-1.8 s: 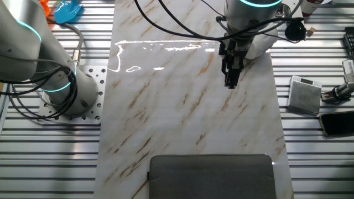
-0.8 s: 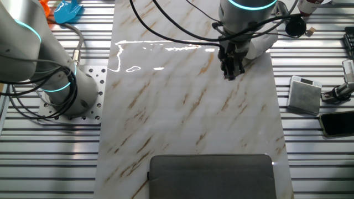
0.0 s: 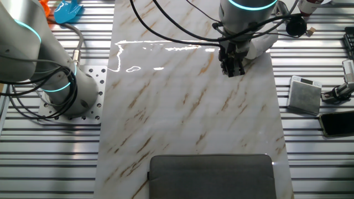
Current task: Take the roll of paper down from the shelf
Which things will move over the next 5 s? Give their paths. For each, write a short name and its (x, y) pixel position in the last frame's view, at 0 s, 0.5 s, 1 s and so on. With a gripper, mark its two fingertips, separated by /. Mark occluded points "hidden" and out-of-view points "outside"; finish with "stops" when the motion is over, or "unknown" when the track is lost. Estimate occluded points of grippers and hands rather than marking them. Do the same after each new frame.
gripper: (226, 72)/(226, 72) (226, 72)/(226, 72) (226, 72)/(226, 72) (231, 72)/(231, 72) (250, 72)/(250, 72) (253, 68)/(253, 68) (254, 65)/(254, 65) (253, 62)/(253, 62) stops

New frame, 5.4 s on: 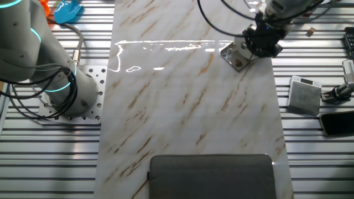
gripper: (252, 58)/(252, 58) (254, 43)/(254, 43) (251, 35)/(255, 39) (246, 26)/(262, 39) (247, 24)/(268, 42) (247, 24)/(267, 43) (247, 25)/(266, 43) (247, 27)/(266, 45) (247, 28)/(265, 44) stops

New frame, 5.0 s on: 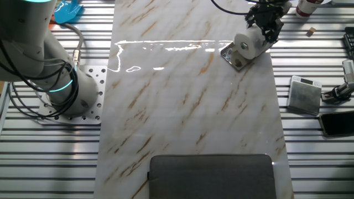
white paper roll: (256, 40) (255, 39) (253, 41) (250, 43) (247, 45) (241, 49) (235, 54) (228, 59) (222, 64) (216, 69) (211, 74)
gripper: (249, 30)/(264, 43) (249, 29)/(264, 43) (246, 30)/(261, 44) (244, 32)/(258, 46) (240, 34)/(255, 49) (235, 38)/(250, 52) (229, 43)/(245, 57) (221, 49)/(237, 63) (209, 56)/(227, 70) (208, 60)/(225, 74) (203, 63)/(220, 77)

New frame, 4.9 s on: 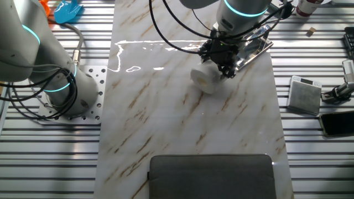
white paper roll: (211, 74) (208, 76) (206, 78) stops
gripper: (204, 63)/(221, 77) (200, 66)/(217, 80) (200, 68)/(216, 81) (199, 68)/(215, 81) (198, 68)/(214, 81) (198, 67)/(215, 82) stops

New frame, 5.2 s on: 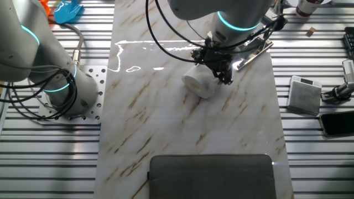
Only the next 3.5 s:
gripper: (198, 63)/(220, 81) (201, 58)/(224, 78) (201, 58)/(224, 78) (205, 59)/(228, 79) (228, 66)/(250, 81) (243, 68)/(262, 82) (247, 73)/(252, 78) (252, 78)/(252, 78)

